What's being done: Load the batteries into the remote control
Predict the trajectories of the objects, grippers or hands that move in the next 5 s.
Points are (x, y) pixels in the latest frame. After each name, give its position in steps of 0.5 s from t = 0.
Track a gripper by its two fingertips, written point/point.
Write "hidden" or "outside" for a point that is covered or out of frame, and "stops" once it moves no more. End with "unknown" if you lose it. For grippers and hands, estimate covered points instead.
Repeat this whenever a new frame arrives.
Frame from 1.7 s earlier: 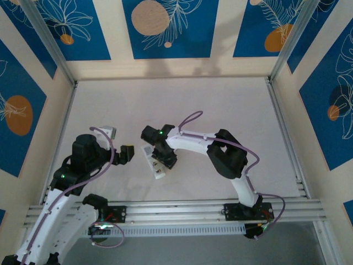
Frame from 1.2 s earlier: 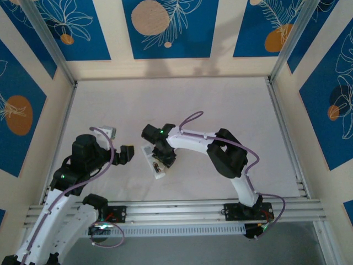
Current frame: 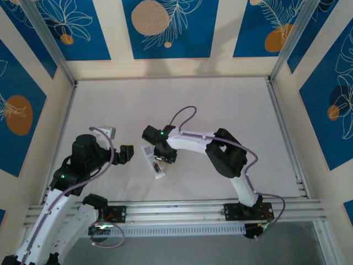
robot's left gripper: (112, 141)/(131, 145) (99, 140)/(120, 141) (88, 143)/(111, 141) stops
robot's right gripper: (163, 159)/(168, 160) (151, 155)/(156, 153) (150, 154)/(154, 153) (151, 158)/(155, 157) (152, 160)/(156, 158) (152, 162)/(156, 161) (153, 163)/(157, 161) (153, 163)/(157, 161) (153, 163)/(158, 161) stops

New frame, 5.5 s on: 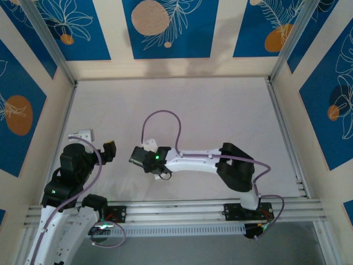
robot's right gripper: (149, 162)/(160, 158) (156, 160)/(156, 160) (155, 161)/(155, 161) (155, 162)/(155, 162) (155, 164)/(155, 164) (152, 152)/(152, 152) (151, 155)/(152, 155) (151, 157)/(152, 157) (152, 159)/(152, 158) (152, 159)/(152, 159) (150, 156)/(150, 156)

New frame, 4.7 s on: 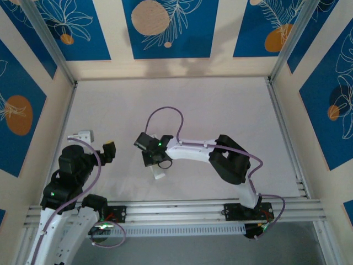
white remote control: (153, 161) (153, 161) (153, 161) (153, 162) (155, 162) (152, 156) (146, 150) (142, 148) (150, 141) (174, 124) (195, 129)
white battery cover: (156, 168) (156, 168) (156, 168) (156, 169) (157, 169) (155, 164) (152, 160) hidden hidden hidden hidden
robot's left gripper: (86, 143)/(110, 141) (86, 143)/(110, 141) (86, 143)/(110, 141) (87, 143)/(110, 141) (107, 146)/(125, 142) (136, 138)/(142, 134) (141, 135)/(142, 134) (132, 137)/(134, 135) (131, 138)/(133, 136) (127, 123)/(139, 117) (134, 125)/(147, 133)
robot's right gripper: (152, 158)/(152, 158) (151, 156)/(151, 156) (155, 163)/(155, 163) (147, 162)/(160, 158) (154, 165)/(160, 162) (150, 154)/(156, 152) (145, 153)/(153, 150) (140, 153)/(151, 142) (147, 151)/(150, 148) (161, 133)/(165, 131) (194, 135)/(197, 137)

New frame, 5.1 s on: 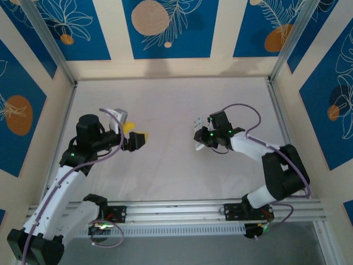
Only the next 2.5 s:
white remote control: (199, 134) (200, 133) (204, 136) (206, 137) stops
robot's left gripper: (135, 125)/(147, 133) (135, 124)/(148, 132) (136, 122)/(148, 131) (124, 126)/(141, 129) (105, 133)/(125, 135) (104, 128)/(123, 130)
robot's right gripper: (196, 138)/(199, 139) (197, 138)/(201, 139) (199, 139)/(206, 141) (211, 125)/(225, 128) (238, 129)/(253, 134) (231, 121)/(249, 124)

